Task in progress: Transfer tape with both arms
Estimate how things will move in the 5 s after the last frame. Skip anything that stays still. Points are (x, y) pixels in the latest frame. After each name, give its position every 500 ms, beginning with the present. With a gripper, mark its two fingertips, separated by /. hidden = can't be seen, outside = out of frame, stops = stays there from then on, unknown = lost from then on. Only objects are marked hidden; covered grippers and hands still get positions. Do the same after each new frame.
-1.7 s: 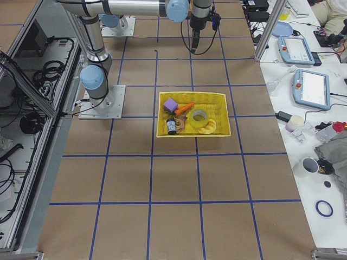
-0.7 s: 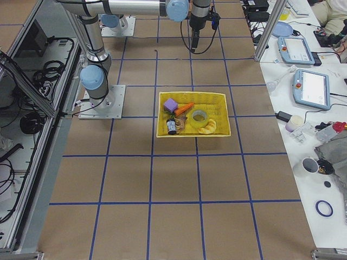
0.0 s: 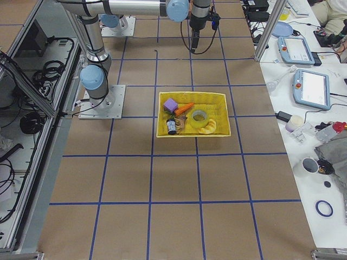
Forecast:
robot's right gripper: (193, 41)/(192, 52) (193, 41)/(192, 52) (193, 41)/(192, 52) (193, 41)/(192, 52) (193, 42)/(192, 53) (196, 45)/(195, 56) (200, 65)/(197, 77) (206, 86)/(205, 99) (204, 100)/(202, 113) (201, 104)/(196, 115) (199, 109)/(194, 117)

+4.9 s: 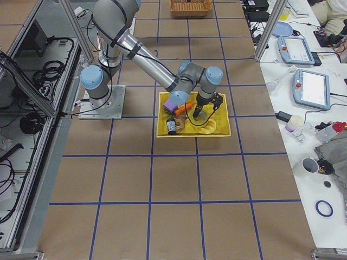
yellow tape roll: (199, 118) (201, 103) (204, 88) (205, 74) (192, 61) (180, 48) (176, 50) stops
robot's left gripper: outside/(189, 3) outside/(190, 3) outside/(190, 3) outside/(190, 3) outside/(190, 3) outside/(190, 4) outside/(190, 5) (189, 0)/(189, 6) (185, 12)/(185, 17) (180, 30)/(180, 36) (181, 38)/(182, 44)
robot's right gripper: (200, 107)/(194, 117) (198, 112)/(197, 115) (206, 101)/(205, 103) (210, 67)/(208, 69) (198, 45)/(196, 47) (186, 42)/(184, 44) (183, 44)/(179, 46) (196, 40)/(188, 47) (205, 50)/(200, 60) (207, 56)/(203, 66) (207, 55)/(203, 65)

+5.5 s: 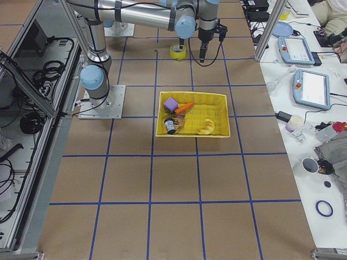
yellow tape roll: (178, 51) (182, 43) (186, 35) hidden hidden hidden hidden (189, 6) stops
robot's left gripper: (181, 43)/(182, 49) (181, 46)/(181, 47) (187, 32)/(187, 34) (192, 8)/(192, 9) outside (192, 3)/(192, 4) outside/(191, 3) outside outside outside outside
robot's right gripper: (203, 51)/(200, 62) (201, 50)/(198, 60) (200, 50)/(198, 60) (200, 50)/(198, 60) (197, 47)/(195, 57) (193, 42)/(192, 53) (192, 43)/(191, 54) (191, 44)/(191, 54) (190, 44)/(189, 55) stops

